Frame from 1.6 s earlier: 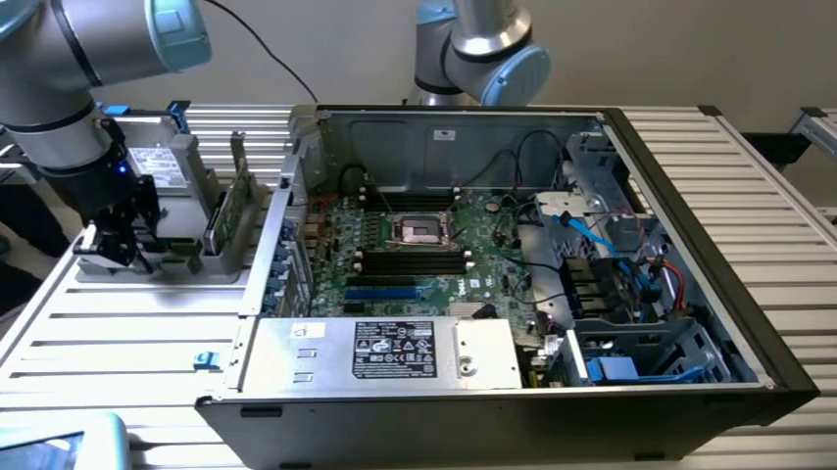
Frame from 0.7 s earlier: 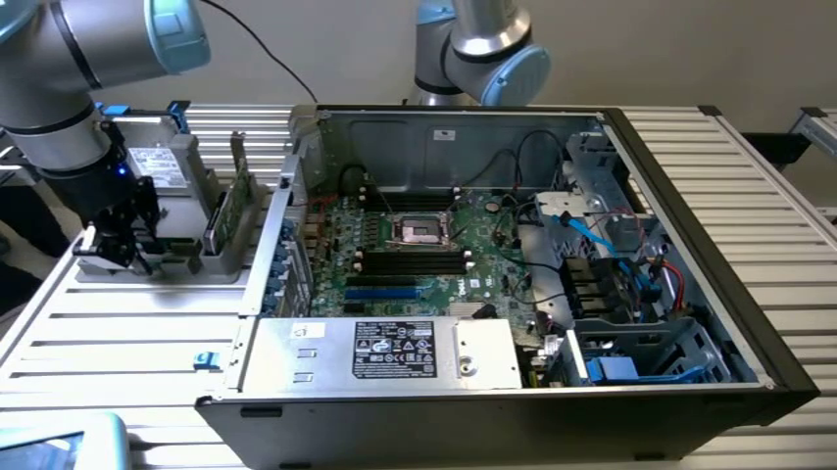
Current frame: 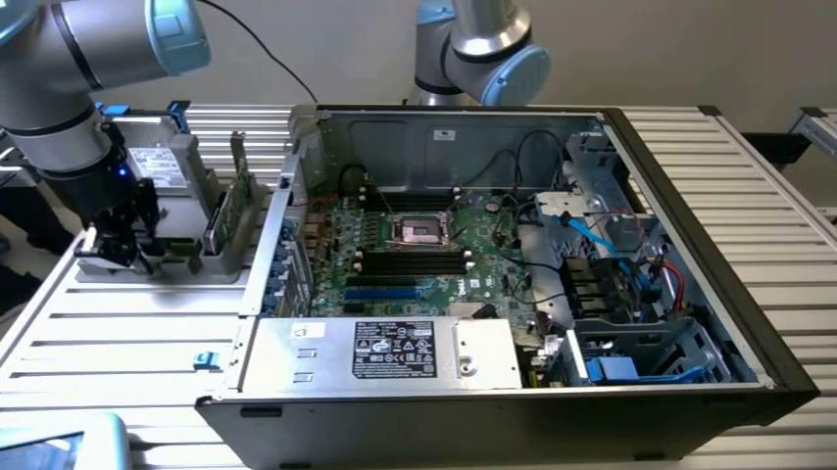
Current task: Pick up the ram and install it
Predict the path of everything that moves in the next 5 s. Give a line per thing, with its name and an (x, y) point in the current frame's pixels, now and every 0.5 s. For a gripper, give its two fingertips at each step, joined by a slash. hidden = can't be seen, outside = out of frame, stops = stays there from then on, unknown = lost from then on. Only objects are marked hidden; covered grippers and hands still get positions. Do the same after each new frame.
green RAM stick: (136, 264) (136, 264) (135, 262) (132, 258) (127, 251) (122, 242) (115, 231) (108, 219) (102, 205) (98, 191) (107, 176)
black robot gripper: (149, 273)/(160, 251) (152, 268)/(157, 256) (153, 264)/(154, 258) (150, 260)/(152, 255) (146, 252)/(147, 247) (141, 243)/(142, 238) (136, 234)/(137, 228) (128, 221)/(129, 215) (123, 207)/(124, 202) (120, 193)/(122, 188) (128, 177)/(130, 172)

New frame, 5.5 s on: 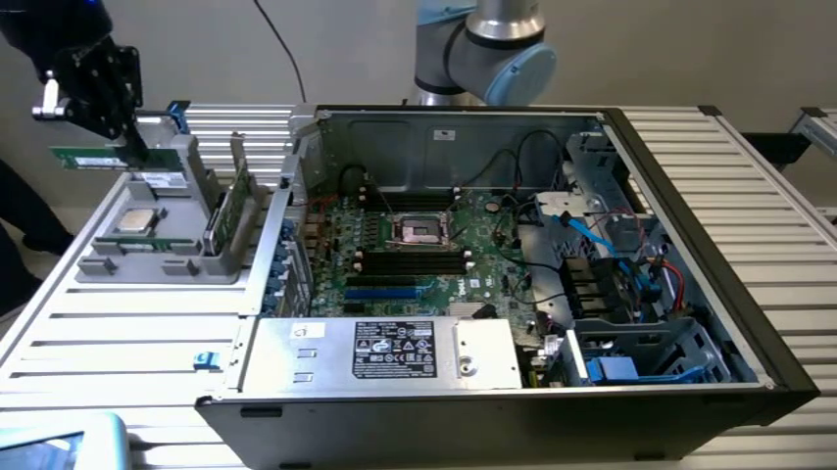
green RAM stick: (118, 159) (132, 144) (153, 136) (175, 133) (197, 132) (220, 132) (242, 132) (264, 132) (286, 132) (309, 132) (331, 132)
black robot gripper: (137, 162)/(139, 157) (152, 145)/(153, 140) (171, 137)/(173, 132) (193, 134)/(194, 129) (216, 134)/(217, 129) (238, 134)/(239, 129) (260, 134)/(261, 129) (282, 134)/(283, 128) (304, 133)/(306, 128) (327, 133)/(327, 128) (349, 133)/(349, 128)

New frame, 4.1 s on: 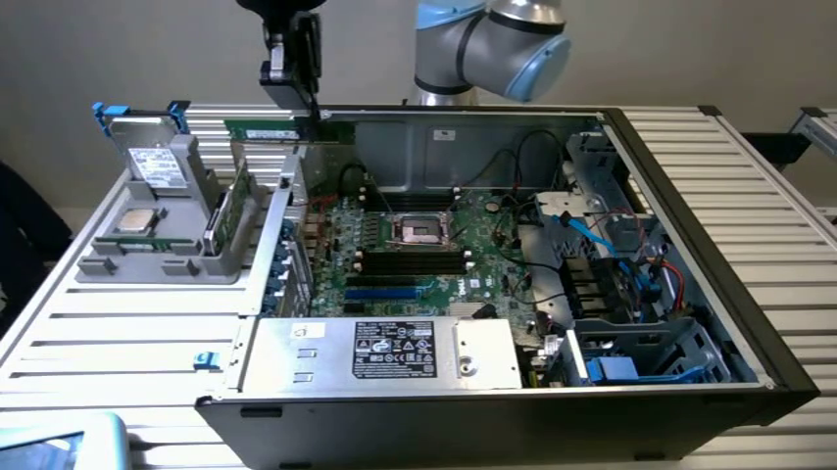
green RAM stick: (290, 132) (313, 132) (336, 132) (358, 132) (378, 133) (395, 136) (402, 143) stops
black robot gripper: (309, 133)/(310, 128) (331, 133)/(332, 128) (353, 133)/(354, 128) (376, 133)/(376, 128) (395, 135)/(395, 129) (413, 137)/(413, 132) (420, 144)/(420, 139) stops

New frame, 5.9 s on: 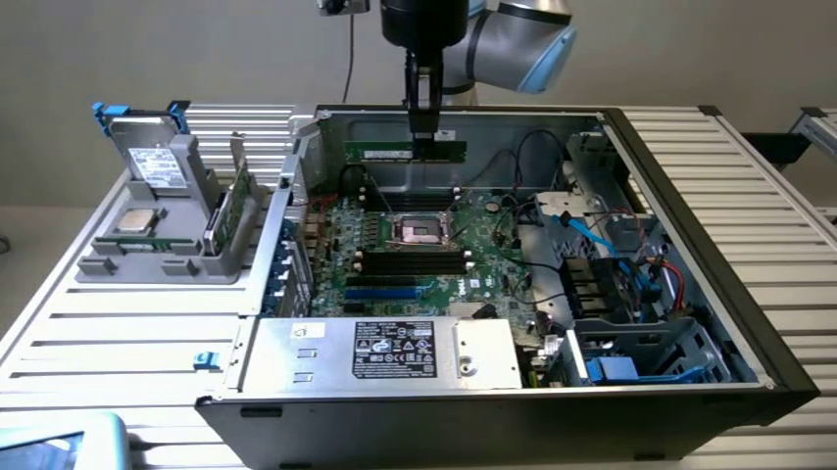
green RAM stick: (405, 153) (408, 159) (409, 165) (410, 171) (410, 176) (411, 184) (412, 190) (412, 192) (413, 196) (414, 201) (415, 206)
black robot gripper: (422, 154)/(422, 149) (425, 161)/(425, 155) (426, 167)/(426, 161) (427, 172)/(427, 167) (429, 178)/(429, 172) (430, 185)/(430, 180) (430, 191)/(430, 186) (430, 193)/(430, 188) (431, 197)/(431, 192) (433, 203)/(433, 197) (433, 208)/(433, 203)

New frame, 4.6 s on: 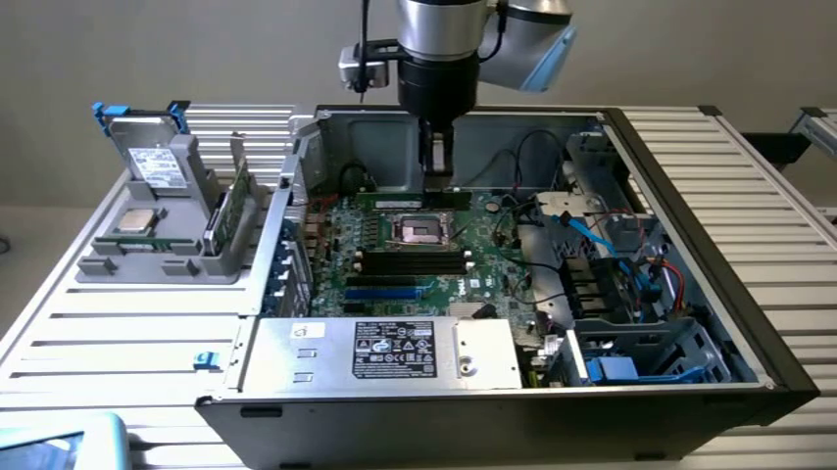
green RAM stick: (415, 202) (415, 208) (415, 213) (416, 218) (416, 223) (415, 229) (415, 235) (415, 239) (415, 242) stops
black robot gripper: (433, 204)/(433, 198) (433, 209)/(433, 204) (432, 214)/(432, 209) (432, 219)/(432, 214) (432, 224)/(432, 219) (432, 230)/(432, 225) (432, 236)/(432, 231) (432, 241)/(432, 235) (432, 243)/(432, 238) stops

